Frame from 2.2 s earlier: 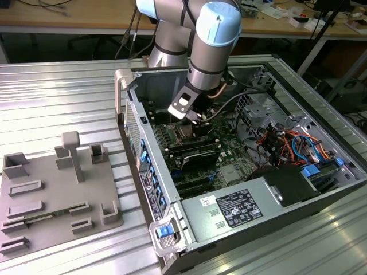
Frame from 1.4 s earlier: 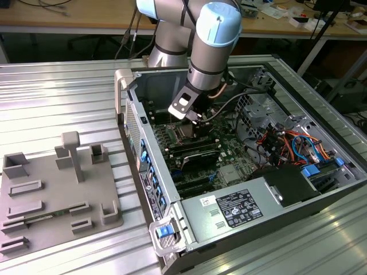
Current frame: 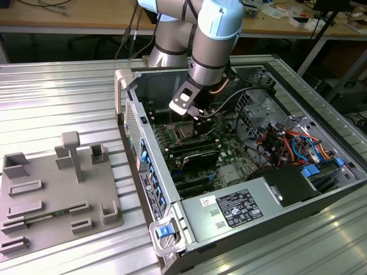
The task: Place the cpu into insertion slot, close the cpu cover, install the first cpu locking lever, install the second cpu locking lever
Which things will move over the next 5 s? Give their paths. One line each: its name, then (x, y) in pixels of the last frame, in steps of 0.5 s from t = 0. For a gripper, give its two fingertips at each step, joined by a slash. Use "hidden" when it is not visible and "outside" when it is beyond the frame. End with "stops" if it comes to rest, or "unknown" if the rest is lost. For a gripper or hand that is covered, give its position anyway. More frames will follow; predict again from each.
gripper: (197, 133)/(189, 117) (196, 131)/(190, 119) (195, 130)/(191, 121) (196, 131)/(191, 122) (196, 131)/(191, 122) (196, 132)/(190, 121) (195, 132)/(189, 121) (195, 132)/(189, 121) (195, 131)/(190, 120) (196, 129)/(190, 118) (194, 124)/(193, 122)

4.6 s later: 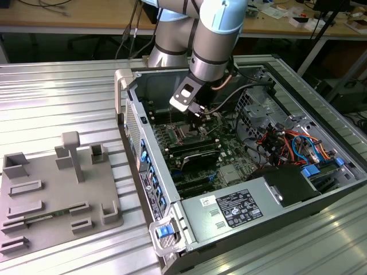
gripper: (196, 128)/(191, 118) (193, 123)/(193, 123) (193, 123)/(193, 123) (194, 122)/(194, 122) (194, 121)/(194, 121) (194, 121)/(194, 121) (194, 121)/(194, 121) (196, 121)/(196, 121) (196, 121)/(196, 121) (196, 119)/(196, 119) (197, 118)/(197, 118)

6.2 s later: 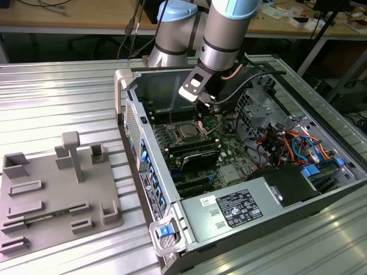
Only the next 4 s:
gripper: (200, 116)/(200, 116) (201, 115)/(201, 115) (201, 115)/(201, 115) (200, 115)/(200, 115) (200, 115)/(200, 115) (200, 115)/(200, 115) (200, 115)/(200, 115) (206, 115)/(206, 115) (208, 113)/(208, 113)

